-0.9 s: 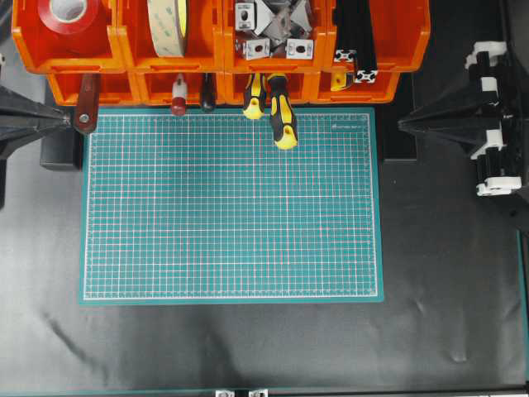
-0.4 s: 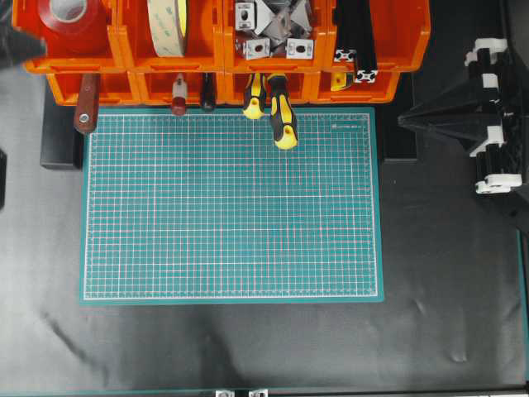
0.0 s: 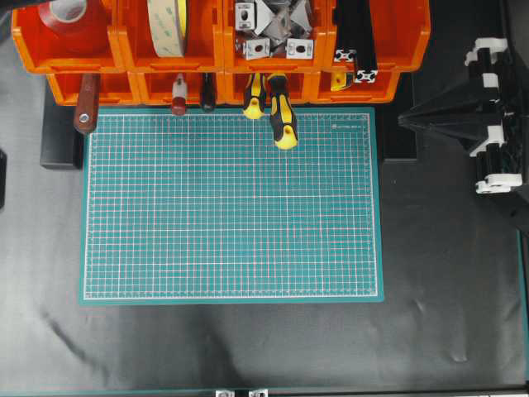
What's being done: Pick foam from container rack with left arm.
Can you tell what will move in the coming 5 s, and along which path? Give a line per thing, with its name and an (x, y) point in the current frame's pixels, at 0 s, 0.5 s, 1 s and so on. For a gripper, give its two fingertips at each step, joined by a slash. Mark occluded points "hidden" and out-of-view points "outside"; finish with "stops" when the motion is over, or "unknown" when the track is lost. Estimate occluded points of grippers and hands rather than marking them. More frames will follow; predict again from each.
black foam tape roll: (169, 20) (169, 20) (169, 20) (173, 33) (197, 95) (206, 160) (200, 201) (204, 203) (208, 208) stops
robot's left gripper: outside (122, 3)/outside (159, 1)/outside (180, 0)/outside (213, 12)/(220, 20) (206, 238)/(204, 263) (196, 242)/(193, 261) (203, 235)/(200, 253) (203, 208)/(188, 266) (198, 203)/(184, 262) (168, 203)/(147, 272)
robot's right gripper: (411, 106)/(411, 96) (412, 111)/(411, 100) (416, 110)/(415, 99) (421, 108)/(420, 97) (421, 110)/(420, 99) (423, 112)/(422, 101) (428, 109)/(427, 98) (433, 105)/(432, 94) stops

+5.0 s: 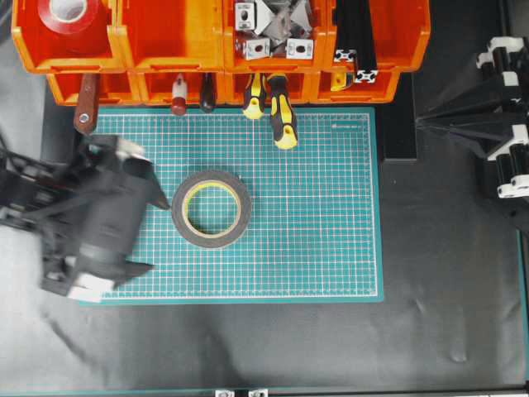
robot's left gripper: (171, 204)/(150, 272) (105, 175)/(80, 249) (33, 153)/(4, 226) (19, 141)/outside (22, 136)/outside (22, 135)/outside (21, 134)/outside (17, 133)/outside (16, 132)/outside (20, 136)/outside (16, 135)/outside
robot's right gripper: (434, 107)/(433, 96) (435, 107)/(433, 96) (442, 104)/(440, 93) (443, 111)/(441, 100) (443, 111)/(441, 100) (443, 112)/(441, 101) (443, 114)/(441, 103) (441, 117)/(438, 106) (440, 117)/(438, 106) (435, 121)/(433, 110) (435, 121)/(433, 110)

